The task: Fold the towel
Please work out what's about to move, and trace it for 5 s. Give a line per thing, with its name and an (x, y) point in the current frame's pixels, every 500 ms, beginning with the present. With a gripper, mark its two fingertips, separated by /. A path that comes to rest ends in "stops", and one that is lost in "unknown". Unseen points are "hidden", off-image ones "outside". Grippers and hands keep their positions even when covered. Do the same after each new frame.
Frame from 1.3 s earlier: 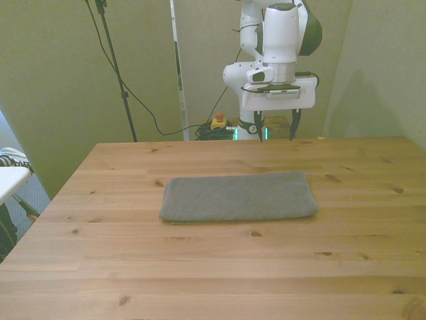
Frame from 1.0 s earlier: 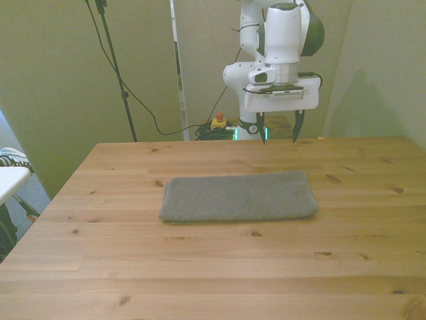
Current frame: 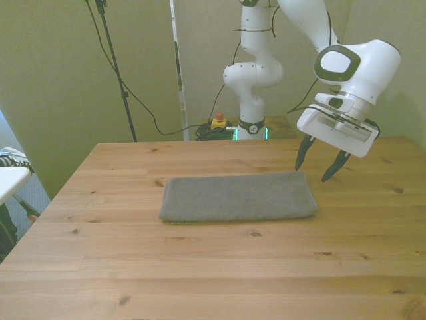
gray towel: (238, 197) (238, 197) (238, 197) (236, 197) (233, 198) (230, 197) (225, 195) (216, 190) (207, 188) (202, 187) (190, 187)
gripper: (298, 167)/(323, 178) (297, 179)/(320, 191) (277, 180)/(300, 194) (270, 182)/(295, 195) (274, 185)/(288, 192) (277, 188)/(280, 190) (271, 179)/(272, 180) (248, 163)/(248, 163) (222, 163)/(222, 163) (209, 163)/(209, 163) (184, 159)/(184, 159)

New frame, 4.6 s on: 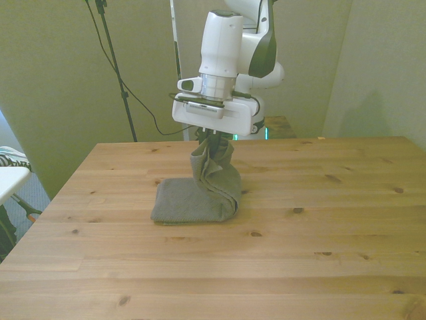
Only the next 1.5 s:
gray towel: (201, 187) (190, 187) (188, 190) (187, 194)
gripper: (204, 162)/(204, 162) (183, 160)/(183, 160) (184, 163)/(184, 164) (183, 150)/(193, 152)

